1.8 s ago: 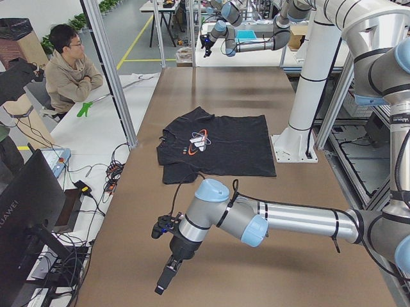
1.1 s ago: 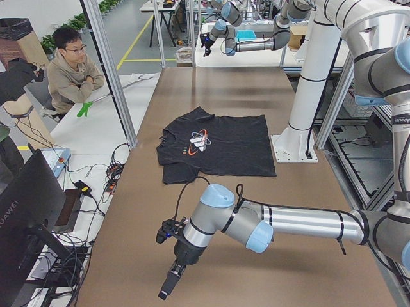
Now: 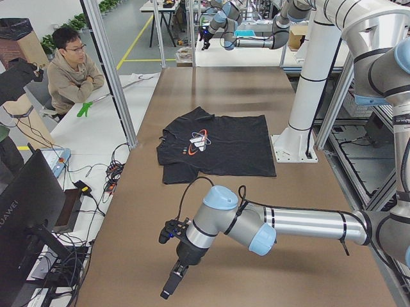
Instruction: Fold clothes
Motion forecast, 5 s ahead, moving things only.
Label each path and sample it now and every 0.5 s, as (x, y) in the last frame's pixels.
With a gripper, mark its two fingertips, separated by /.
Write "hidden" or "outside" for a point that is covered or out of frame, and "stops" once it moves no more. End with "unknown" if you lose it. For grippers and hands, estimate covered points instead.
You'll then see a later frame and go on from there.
left gripper: (166, 299)/(162, 295) (171, 298)/(166, 295) (176, 297)/(171, 294) (181, 296)/(175, 294) stops
right gripper: (202, 50)/(205, 49) (200, 66)/(203, 65) (199, 81)/(201, 81) (197, 97)/(199, 97) (195, 104)/(198, 104) (194, 109)/(197, 110) (197, 109)/(199, 109) (199, 107)/(201, 108) (198, 105)/(199, 106) (199, 111)/(201, 112) (201, 118)/(203, 119)

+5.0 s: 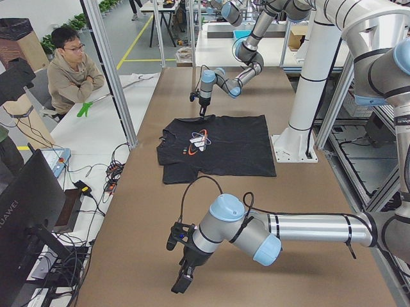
left gripper: (181, 293)/(173, 292) (179, 270)/(173, 268) (178, 247)/(173, 244) (176, 222)/(173, 219) (179, 187)/(176, 183) (168, 181)/(166, 178) (161, 182)/(159, 179) stops

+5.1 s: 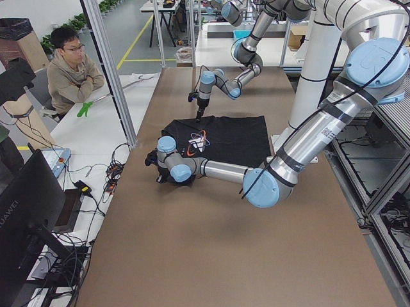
left gripper: (160, 183)/(158, 181) (174, 179)/(171, 177) (182, 172)/(180, 170) (187, 162)/(185, 160) (191, 152)/(189, 150) (189, 152)/(187, 149) (189, 156)/(187, 154) (191, 161)/(189, 159) (194, 162)/(191, 159) (197, 162)/(193, 159) (201, 163)/(197, 160)

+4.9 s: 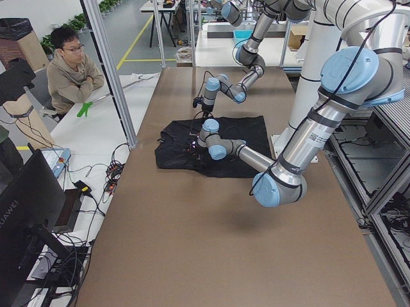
left gripper: (200, 162)/(195, 159) (207, 164)/(202, 161) (214, 166)/(209, 163) (220, 168)/(216, 164) (224, 168)/(220, 164) (227, 168)/(223, 164) stops
right gripper: (203, 120)/(206, 121) (205, 120)/(208, 121) (208, 121)/(210, 121) (212, 121)/(214, 121) (229, 119)/(231, 119) (246, 117)/(249, 117) (259, 115)/(262, 116) (261, 117)/(264, 117) stops

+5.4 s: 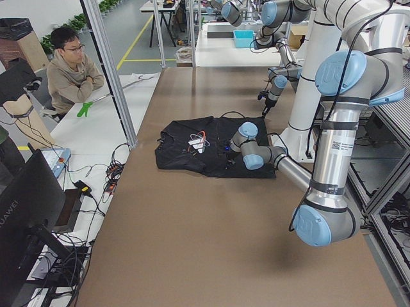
left gripper: (229, 169)/(226, 165) (230, 169)/(227, 165) (233, 170)/(230, 167) (256, 182)/(253, 179) (268, 184)/(264, 182) (274, 183)/(270, 180) (279, 181)/(276, 179) (280, 180)/(277, 178) (279, 178)/(277, 176) (276, 175)/(274, 174) (263, 165)/(261, 164)
right gripper: (262, 118)/(264, 119) (262, 117)/(264, 117) (263, 115)/(265, 116) (267, 113)/(269, 114) (269, 113)/(271, 113) (268, 113)/(270, 113) (268, 113)/(270, 113) (268, 113)/(270, 113) (267, 113)/(269, 113) (266, 112)/(268, 112) (256, 107)/(258, 108)

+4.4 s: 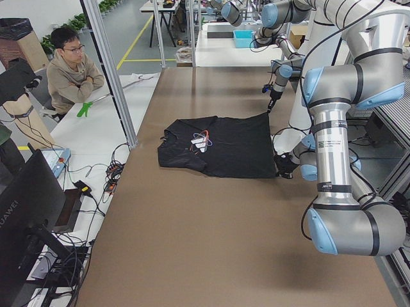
black printed T-shirt: (219, 146) (216, 144) (211, 143) (204, 143) (198, 143) (194, 144) (193, 145) stops
left gripper: (278, 177)/(276, 175) (265, 167)/(263, 165) (246, 162)/(244, 160) (224, 161)/(222, 159) (202, 160)/(200, 158) (187, 162)/(185, 160) (179, 167)/(177, 165) (176, 169)/(173, 167) (172, 172)/(169, 169) (168, 174)/(165, 171) (169, 174)/(165, 170)
right gripper: (267, 113)/(269, 113) (258, 108)/(260, 108) (243, 104)/(245, 105) (223, 101)/(225, 102) (204, 98)/(206, 99) (190, 100)/(192, 101) (183, 109)/(185, 109) (185, 108)/(188, 108) (186, 108)/(191, 107) (188, 107)/(193, 106) (203, 112)/(209, 110)

